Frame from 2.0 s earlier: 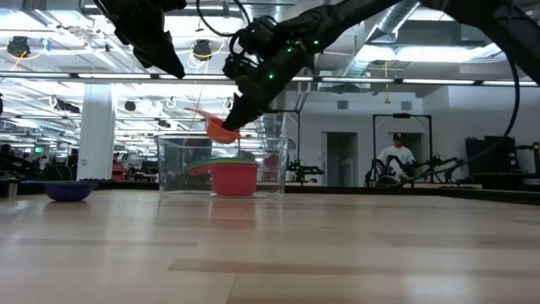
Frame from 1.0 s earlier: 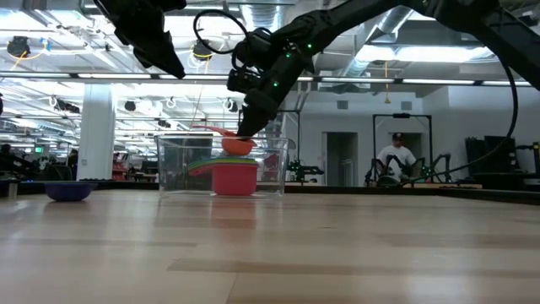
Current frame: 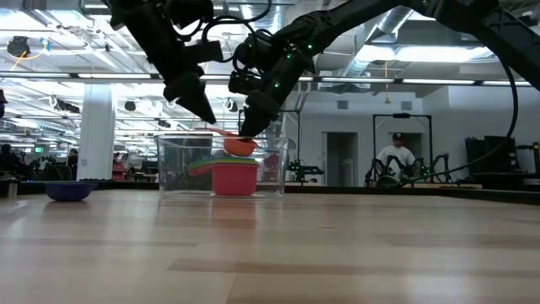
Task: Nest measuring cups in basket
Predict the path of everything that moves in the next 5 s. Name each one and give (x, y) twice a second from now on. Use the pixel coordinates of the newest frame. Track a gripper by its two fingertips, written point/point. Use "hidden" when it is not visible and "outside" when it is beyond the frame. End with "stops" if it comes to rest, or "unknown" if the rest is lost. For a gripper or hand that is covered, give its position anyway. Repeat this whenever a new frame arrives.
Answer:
orange measuring cup: (235, 144) (235, 145) (235, 145) (229, 164) stops
robot's left gripper: (214, 122)/(214, 123) (208, 127)/(208, 128) (208, 128)/(207, 129) (208, 128)/(208, 129) (194, 104)/(194, 105) (110, 96)/(108, 96) (81, 84)/(79, 82) (72, 101)/(70, 100) (117, 91)/(116, 90) (118, 95)/(120, 93) (105, 141)/(107, 138)
robot's right gripper: (235, 145)/(235, 145) (235, 145)/(235, 145) (235, 145)/(235, 146) (236, 146)/(236, 146) (271, 117)/(273, 118) (352, 85)/(355, 87) (470, 74)/(476, 76) (412, 78)/(417, 90) (283, 15)/(286, 25) (279, 56)/(282, 63) (281, 72)/(283, 79)

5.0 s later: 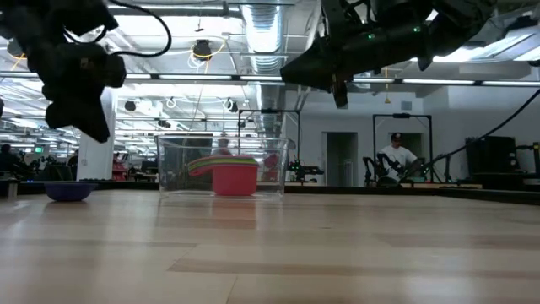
purple measuring cup: (67, 190) (67, 190) (67, 190) (67, 190) (67, 190) (82, 177) (122, 145) (161, 113) (204, 97) (224, 123) (234, 142)
robot's left gripper: (105, 141)/(107, 138) (88, 143)/(86, 141) (80, 150)/(77, 149) (82, 142)/(74, 136) (73, 161)/(60, 160) (70, 178)/(55, 179) (59, 207)/(41, 212) (117, 171)/(117, 171) (220, 91)/(220, 91) (237, 128)/(237, 128) (239, 142)/(239, 142)
robot's right gripper: (281, 72)/(283, 79) (285, 91)/(288, 97) (295, 114)/(299, 120) (300, 123)/(303, 128) (301, 120)/(303, 126) (300, 120)/(303, 126) (302, 123)/(305, 129) (302, 123)/(305, 129) (302, 121)/(305, 127) stops

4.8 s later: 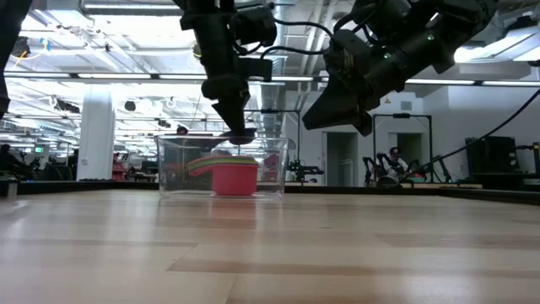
purple measuring cup: (235, 139) (231, 148) (230, 158) stops
robot's left gripper: (243, 141)/(243, 141) (238, 142)/(237, 142) (232, 140)/(231, 141) (190, 90)/(190, 89) (234, 89)/(235, 87) (179, 76)/(179, 74) (128, 9)/(125, 2) (125, 28)/(120, 21) (135, 38)/(131, 31) (136, 34)/(132, 27) (139, 46)/(136, 39)
robot's right gripper: (303, 121)/(306, 127) (305, 117)/(306, 124) (305, 117)/(306, 124) (309, 125)/(312, 132) (300, 56)/(300, 69) outside outside outside outside outside (453, 25)/(443, 32)

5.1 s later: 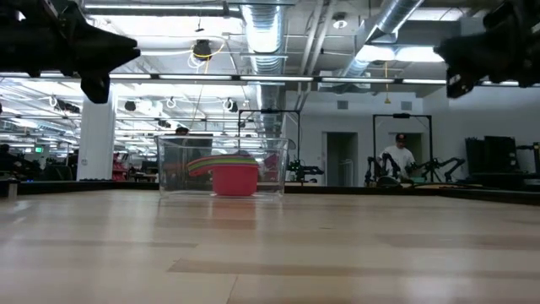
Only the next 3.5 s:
robot's left gripper: (139, 52)/(137, 46) (131, 60)/(127, 55) stops
robot's right gripper: (442, 44)/(434, 51) (428, 83)/(423, 88) stops

